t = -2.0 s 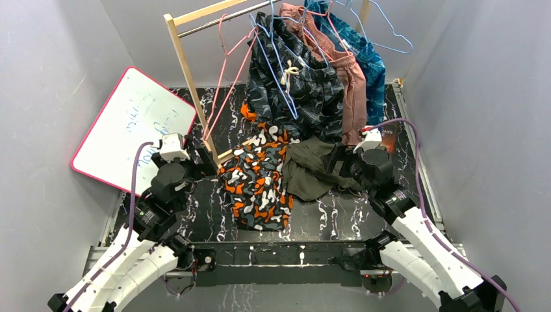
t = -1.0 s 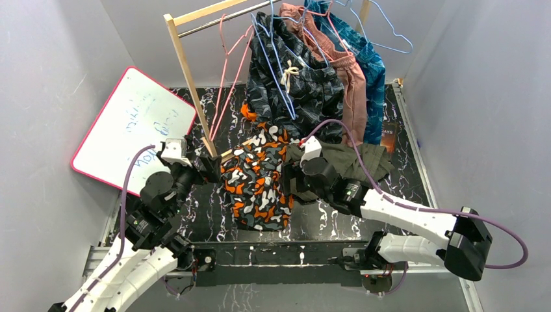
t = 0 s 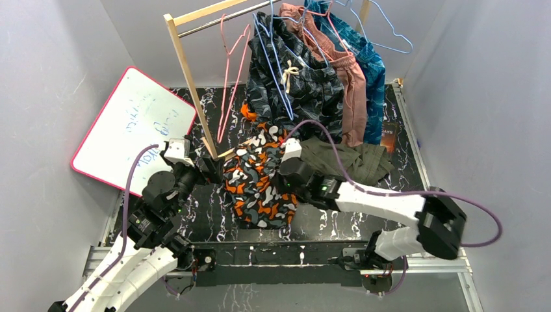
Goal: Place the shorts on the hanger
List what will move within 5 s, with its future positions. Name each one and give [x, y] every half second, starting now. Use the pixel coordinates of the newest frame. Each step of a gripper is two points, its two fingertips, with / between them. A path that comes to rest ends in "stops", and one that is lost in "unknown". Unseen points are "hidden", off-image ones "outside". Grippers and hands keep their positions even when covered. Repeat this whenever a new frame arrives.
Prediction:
orange camouflage shorts: [261, 180] [268, 183] [268, 184] [268, 184] [268, 184] [268, 184] [274, 187] [279, 190] [277, 188] [282, 186] [292, 194]
robot's left gripper: [197, 152]/[224, 156] [198, 152]/[224, 156] [195, 152]/[222, 155] [193, 152]/[219, 154] [192, 152]/[219, 154] [201, 181]/[222, 176] [216, 194]/[237, 186] [222, 193]/[242, 185] [214, 192]/[234, 183] stops
robot's right gripper: [273, 179]/[273, 179] [297, 185]/[313, 182] [286, 121]/[308, 117] [286, 92]/[306, 90] [286, 86]/[306, 82] [301, 169]/[315, 165] [290, 189]/[291, 189] [310, 185]/[328, 185] [262, 218]/[277, 205] [266, 204]/[267, 203] [318, 158]/[318, 158]

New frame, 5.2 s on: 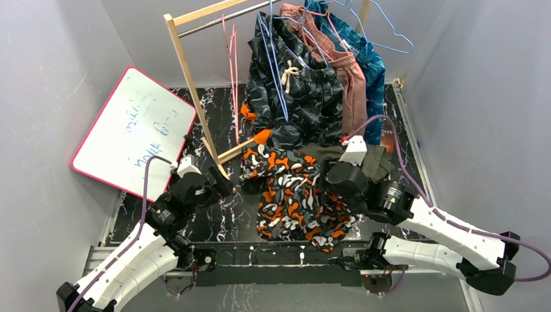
orange camouflage shorts: [296, 198] [296, 200] [296, 200] [296, 200] [302, 190] [303, 189] [305, 188] [305, 189] [306, 190] [310, 193] [314, 195]
robot's left gripper: [212, 193]/[233, 183] [231, 196]/[251, 194] [243, 202]/[262, 206] [241, 197]/[261, 201] [246, 195]/[266, 199] [258, 199]/[273, 205] [270, 213]/[285, 222] [280, 207]/[280, 207] [282, 191]/[282, 191] [293, 178]/[293, 178] [296, 176]/[296, 176]
robot's right gripper: [319, 173]/[339, 172] [300, 187]/[318, 179] [300, 218]/[318, 205] [300, 183]/[300, 183] [315, 155]/[315, 155] [323, 155]/[323, 155] [325, 157]/[325, 157] [324, 159]/[335, 160] [309, 159]/[326, 148] [292, 175]/[306, 162] [297, 169]/[300, 167]

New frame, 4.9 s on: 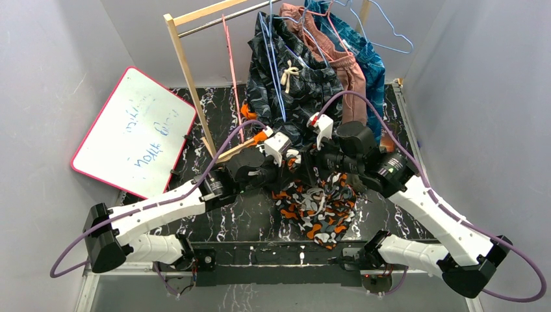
orange camouflage shorts: [314, 196] [315, 194] [315, 183] [317, 177] [317, 177] [314, 175] [308, 172] [287, 169] [269, 191] [265, 196] [269, 181]
robot's left gripper: [296, 176]/[296, 176] [285, 167]/[303, 182] [269, 169]/[288, 184] [293, 175]/[309, 190] [303, 183]/[318, 197] [309, 190]/[313, 194] [273, 173]/[274, 173] [226, 130]/[227, 131] [231, 190]/[231, 190] stops
robot's right gripper: [293, 174]/[305, 163] [301, 164]/[301, 164] [333, 128]/[333, 128] [336, 124]/[336, 124] [339, 125]/[339, 125] [340, 126]/[340, 126] [363, 127]/[363, 127] [369, 116]/[369, 116] [341, 164]/[358, 166] [307, 179]/[325, 179] [300, 185]/[314, 184]

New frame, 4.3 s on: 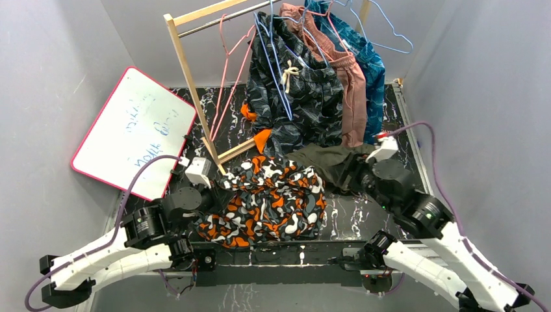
orange camouflage shorts: [264, 202] [268, 186] [271, 170] [265, 153] [258, 144] [265, 155] [280, 172] [279, 181] [278, 190] [279, 195] [280, 197]
robot's left gripper: [233, 190]/[233, 190] [234, 192]/[235, 192] [234, 192]/[234, 192] [214, 148]/[215, 149] [211, 151]/[212, 151] [213, 143]/[213, 143] [196, 107]/[197, 107] [209, 116]/[210, 117] [203, 121]/[203, 122] [241, 161]/[242, 162] [248, 160]/[249, 160]
robot's right gripper: [327, 167]/[345, 168] [301, 181]/[319, 180] [305, 184]/[307, 183] [336, 112]/[336, 112] [327, 128]/[327, 128] [340, 115]/[340, 115] [368, 99]/[368, 99] [338, 107]/[338, 107] [365, 101]/[365, 101] [323, 144]/[323, 144] [325, 147]/[326, 147]

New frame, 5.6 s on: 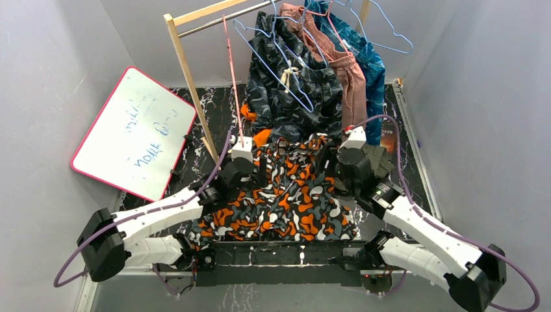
light blue wire hanger: [276, 59] [277, 57] [277, 56] [265, 55] [269, 53] [272, 54] [278, 54] [288, 52] [289, 54] stops
pink wire hanger: [233, 72] [236, 68] [238, 64] [249, 66] [248, 67] [245, 68] [239, 64] [235, 63] [242, 65] [244, 68] [243, 72]
robot's left gripper: [238, 166]/[263, 170] [218, 160]/[244, 166] [212, 171]/[236, 183] [217, 173]/[239, 187] stops
robot's right gripper: [316, 156]/[333, 157] [314, 147]/[331, 143] [288, 130]/[303, 122] [269, 103]/[284, 98] [276, 74]/[296, 71] [291, 60]/[309, 58] [289, 68]/[292, 67] [283, 69]/[291, 68] [288, 61]/[288, 61] [290, 59]/[290, 59] [289, 56]/[289, 56]

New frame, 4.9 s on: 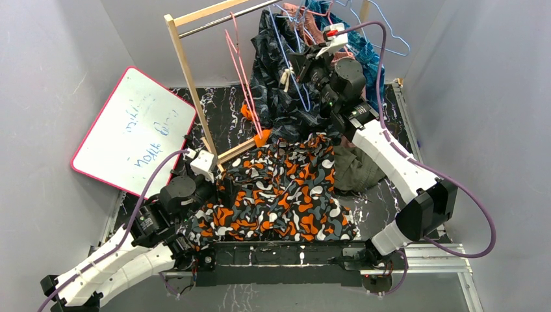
light blue wire hanger: [292, 53] [296, 59] [315, 82] [311, 137] [308, 166] [304, 178] [303, 185] [301, 190] [300, 189] [295, 199] [296, 197]
robot's left gripper: [217, 172]/[241, 183] [217, 172]/[241, 183] [209, 170]/[232, 179] [217, 160]/[234, 179] [226, 160]/[237, 188] [227, 162]/[235, 195] [238, 173]/[239, 209] [248, 187]/[248, 189] [249, 186]/[249, 186] [261, 179]/[261, 179] [253, 171]/[253, 171]
robot's right gripper: [290, 54]/[290, 54] [295, 65]/[295, 65] [318, 98]/[318, 98] [322, 160]/[322, 160] [327, 186]/[327, 186] [328, 196]/[328, 196] [328, 200]/[328, 200] [328, 201]/[328, 201] [326, 201]/[324, 189] [324, 192]/[323, 182] [326, 191]/[326, 176]

